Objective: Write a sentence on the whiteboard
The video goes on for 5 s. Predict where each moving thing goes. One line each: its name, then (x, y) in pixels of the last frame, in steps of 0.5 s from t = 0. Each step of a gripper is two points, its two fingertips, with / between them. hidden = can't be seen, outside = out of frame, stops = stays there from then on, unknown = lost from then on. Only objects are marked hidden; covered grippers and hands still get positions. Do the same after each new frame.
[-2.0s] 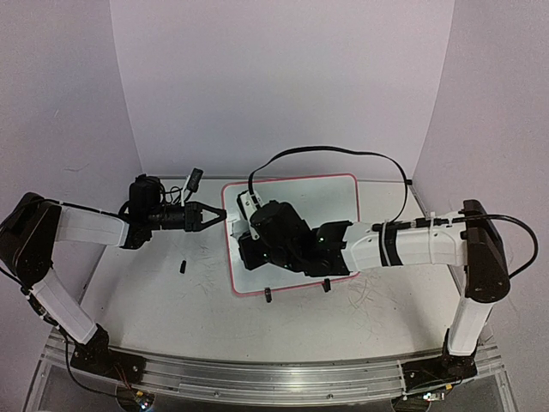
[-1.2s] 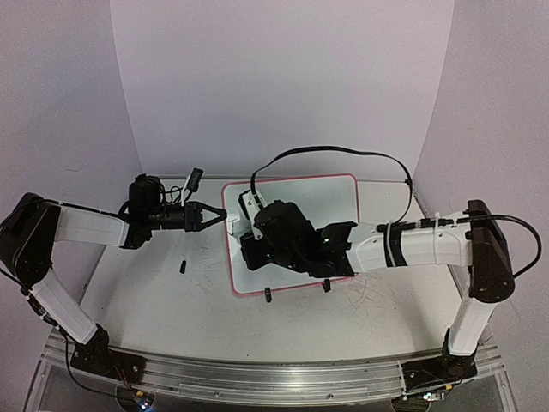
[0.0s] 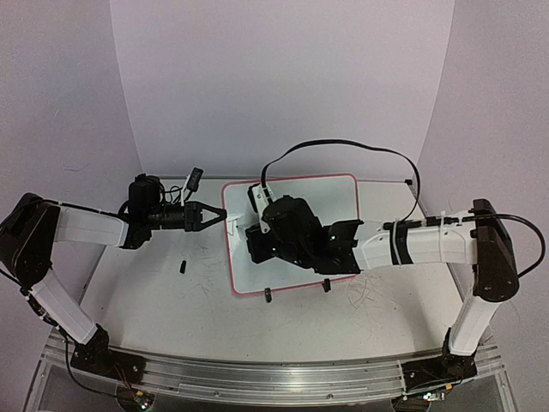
robot's right gripper: (248, 232)/(250, 232) (248, 233)/(250, 233) (248, 234)/(250, 233) (249, 236)/(251, 236) (251, 240)/(253, 239) (254, 237)/(256, 237) (254, 236)/(256, 235) (252, 230)/(254, 230) (246, 232)/(248, 232) (258, 233)/(260, 232) (260, 232)/(263, 231)

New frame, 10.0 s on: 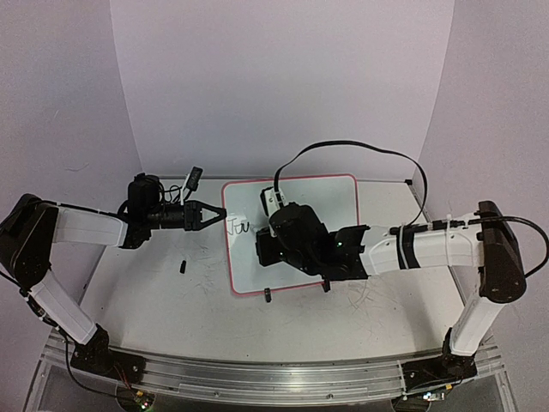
marker pen: (262, 237) (261, 245) (260, 250) (254, 250) (255, 247) (263, 243) (270, 239) (273, 234) (271, 229) stops
robot's right gripper: (260, 235)/(262, 234) (259, 244)/(261, 243) (258, 250)/(261, 249) (254, 249)/(256, 249) (255, 248)/(257, 248) (274, 237)/(276, 236) (273, 239)/(275, 238) (272, 234)/(274, 234) (268, 233)/(270, 232) (266, 224)/(268, 223) (267, 226)/(269, 226)

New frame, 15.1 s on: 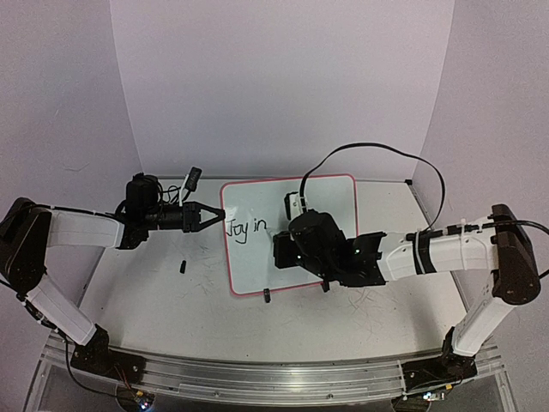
marker pen: (278, 239) (280, 239) (308, 222) (298, 234) (295, 234) (293, 234) (291, 233) (294, 230) (291, 228) (288, 226) (287, 226)
robot's right gripper: (277, 238)/(279, 238) (277, 240)/(279, 239) (307, 221)/(309, 221) (294, 233)/(296, 233) (291, 233)/(294, 233) (291, 233)/(293, 232) (285, 231)/(288, 231) (291, 228)/(293, 227) (286, 224)/(289, 224) stops

